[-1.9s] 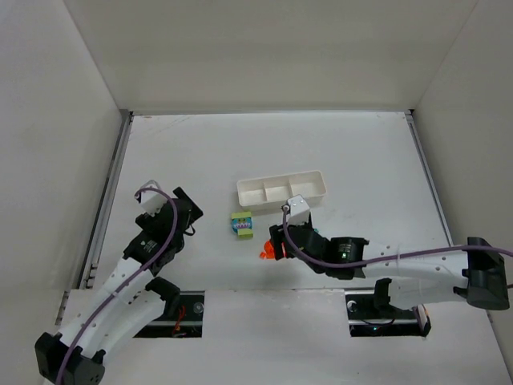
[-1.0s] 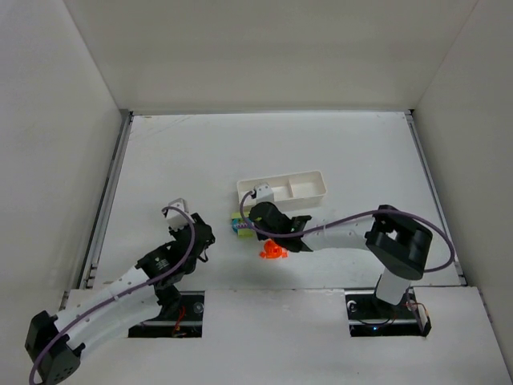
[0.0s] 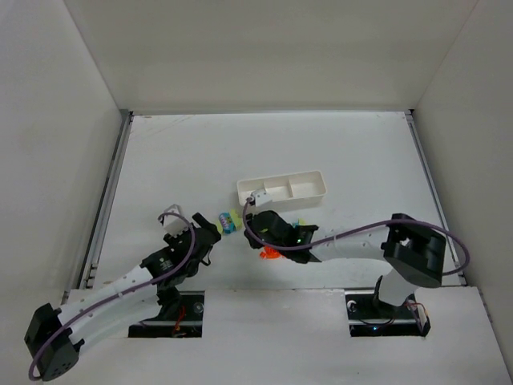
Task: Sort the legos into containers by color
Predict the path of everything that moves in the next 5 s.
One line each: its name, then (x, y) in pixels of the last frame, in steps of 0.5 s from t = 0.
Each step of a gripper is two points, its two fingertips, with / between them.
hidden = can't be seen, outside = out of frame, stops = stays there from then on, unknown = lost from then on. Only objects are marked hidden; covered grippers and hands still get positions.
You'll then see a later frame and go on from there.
teal printed oval lego: (227, 223) hidden hidden hidden hidden hidden hidden hidden hidden (250, 203) (253, 209)
small lime green lego: (219, 228) hidden hidden hidden (229, 233) (229, 233) hidden hidden hidden (251, 214) (254, 219)
lime green lego brick: (237, 222) (237, 222) (237, 222) hidden hidden hidden hidden hidden hidden (249, 192) (253, 197)
robot's left gripper: (195, 238)/(214, 226) (204, 232)/(221, 225) (208, 231)/(233, 229) (209, 225)/(237, 225) (212, 220)/(239, 221) (215, 220)/(239, 220) (219, 221)/(237, 221) (220, 210)/(239, 208) (232, 204)/(248, 196) (240, 209)/(253, 198) (245, 215)/(257, 203)
robot's right gripper: (245, 232)/(248, 231) (260, 232)/(264, 230) (265, 225)/(277, 221) (263, 228)/(279, 223) (263, 227)/(279, 222) (263, 228)/(280, 223) (265, 225)/(282, 220) (265, 226)/(283, 220) (255, 224)/(271, 219) (248, 226)/(264, 221) (244, 223)/(257, 219)

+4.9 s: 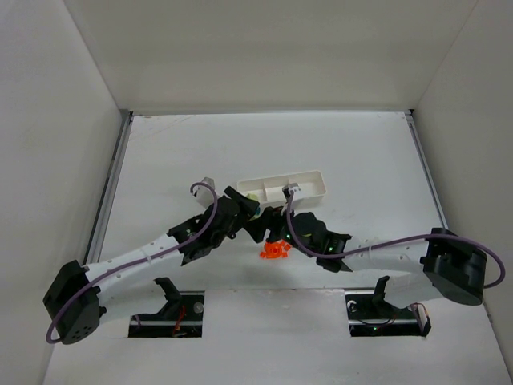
teal printed oval lego: (253, 209) (250, 206) (247, 202) hidden hidden hidden (266, 242) (268, 243) (269, 243) (271, 226) (271, 212)
small lime green lego: (253, 219) (255, 220) (256, 221) (267, 210) (277, 200) hidden (280, 197) stops
lime green lego brick: (253, 198) (249, 194) (245, 190) (242, 191) (252, 208) (272, 234) (278, 243) (277, 241) (277, 241) (278, 218) (278, 201)
lime green lego brick: hidden hidden hidden hidden hidden (263, 229) (270, 236) (271, 234) (271, 233) (278, 222) (283, 212)
robot's left gripper: (244, 215)/(257, 203) (245, 216)/(258, 204) (248, 213)/(260, 202) (228, 204)/(241, 192) (242, 223)/(256, 218) (263, 240)/(275, 245) (262, 239)/(278, 251) (262, 233)/(278, 246) (264, 230)/(281, 244) (258, 221)/(283, 238) (245, 208)/(257, 198)
robot's right gripper: (244, 223)/(257, 219) (247, 219)/(254, 218) (250, 220)/(258, 218) (255, 221)/(262, 219) (273, 185)/(282, 185) (269, 185)/(287, 185) (278, 204)/(295, 202) (270, 231)/(281, 229) (270, 231)/(274, 230) (274, 218)/(278, 218) (276, 200)/(279, 201)

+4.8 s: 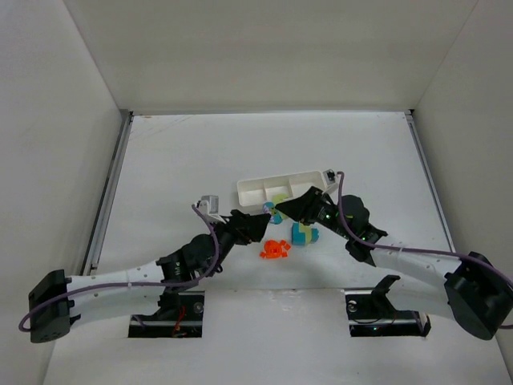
teal printed oval lego: (273, 213) (269, 211) (266, 210) (263, 210) (260, 211) (258, 212) (254, 213) (252, 214) (251, 216) (251, 219) (254, 223)
lime green lego brick: (279, 202) (276, 200) (273, 198) (270, 197) (267, 197) (264, 198) (261, 200) (260, 200) (269, 203) (281, 188) (275, 185)
lime green lego brick: (284, 213) (281, 211) (277, 209) (274, 208) (271, 209) (268, 209) (266, 210) (261, 206) (257, 203) (257, 206) (260, 211)
robot's left gripper: (249, 213)/(268, 213) (254, 207)/(264, 197) (260, 202)/(267, 193) (260, 198)/(265, 192) (258, 199)/(262, 195) (254, 198)/(257, 194) (251, 200)/(254, 196) (249, 200)/(252, 196) (246, 202)/(248, 198) (249, 206)/(251, 202) (251, 209)/(254, 206)
robot's right gripper: (276, 205)/(280, 206) (275, 197)/(278, 199) (272, 195)/(274, 198) (266, 200)/(267, 203) (263, 201)/(265, 209) (265, 206)/(268, 211) (266, 207)/(267, 210) (262, 211)/(263, 214) (273, 203)/(273, 206) (279, 191)/(284, 193) (277, 187)/(284, 189)

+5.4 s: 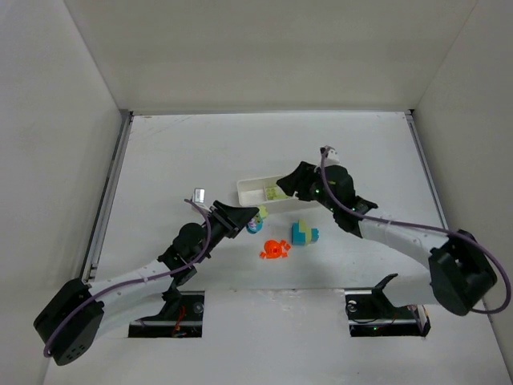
teal printed oval lego: (254, 224) (256, 223) (257, 222) (257, 221) (256, 222) (250, 218) (249, 205) (250, 191) (253, 193) hidden (249, 195)
lime green lego brick: (261, 212) (263, 211) (264, 211) (265, 210) (270, 206) (276, 189) hidden (275, 194) stops
robot's left gripper: (253, 211)/(256, 208) (256, 209)/(258, 206) (258, 208)/(259, 205) (258, 207)/(259, 204) (257, 209)/(258, 206) (249, 206)/(251, 202) (246, 192)/(251, 188) (245, 180)/(252, 176) (249, 182)/(258, 181) (250, 181)/(259, 182) (245, 179)/(259, 181)
robot's right gripper: (278, 181)/(290, 184) (270, 201)/(276, 203) (264, 204)/(267, 206) (263, 206)/(265, 207) (269, 200)/(270, 202) (272, 182)/(277, 184) (273, 189)/(283, 190) (280, 181)/(295, 182) (292, 186)/(306, 188) (293, 184)/(307, 186) (296, 185)/(305, 186)

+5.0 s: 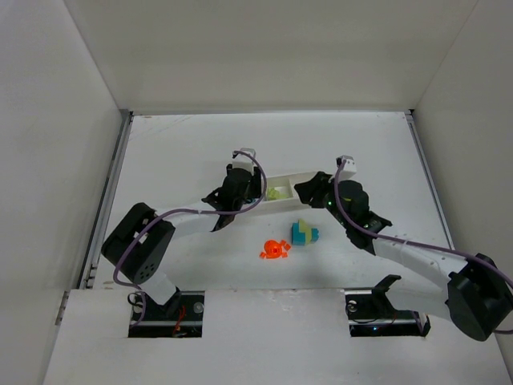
round orange lego: (273, 252) (273, 252) (273, 252) hidden (274, 233) (296, 192) hidden (307, 190) (307, 190) (307, 190) hidden
robot's left gripper: (245, 179)/(259, 181) (233, 182)/(240, 181) (232, 220)/(239, 220) (236, 229)/(243, 230) (235, 233)/(247, 234) (243, 245)/(257, 249) (251, 247)/(264, 253) (253, 249)/(265, 255) (263, 251)/(267, 254) (279, 215)/(285, 217) (305, 183)/(310, 185)
robot's right gripper: (296, 185)/(305, 186) (269, 234)/(282, 230) (263, 249)/(280, 243) (269, 251)/(282, 247) (268, 245)/(280, 242) (301, 183)/(313, 185) (304, 175)/(317, 177) (304, 174)/(321, 176) (305, 182)/(322, 184) (324, 188)/(341, 194) (337, 185)/(351, 191)

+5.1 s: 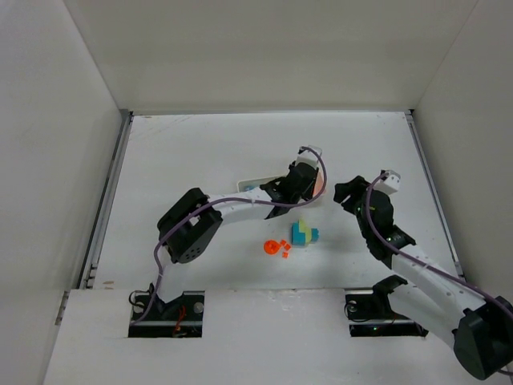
round orange lego: (272, 247) (272, 247) hidden hidden hidden hidden hidden hidden hidden (289, 204) (300, 184)
robot's left gripper: (304, 182)/(312, 185) (291, 177)/(304, 181) (235, 193)/(249, 193) (220, 207)/(234, 206) (217, 210)/(231, 208) (216, 209)/(230, 207) (216, 209)/(229, 207) (216, 210)/(230, 207) (215, 209)/(229, 207) (225, 216)/(238, 215) (265, 244)/(276, 249)
robot's right gripper: (337, 184)/(351, 191) (329, 192)/(334, 194) (271, 229)/(288, 225) (259, 244)/(271, 239) (262, 242)/(271, 238) (266, 245)/(270, 243) (262, 242)/(271, 239) (265, 247)/(273, 244) (267, 247)/(271, 245) (290, 195)/(294, 195) (296, 178)/(306, 178)

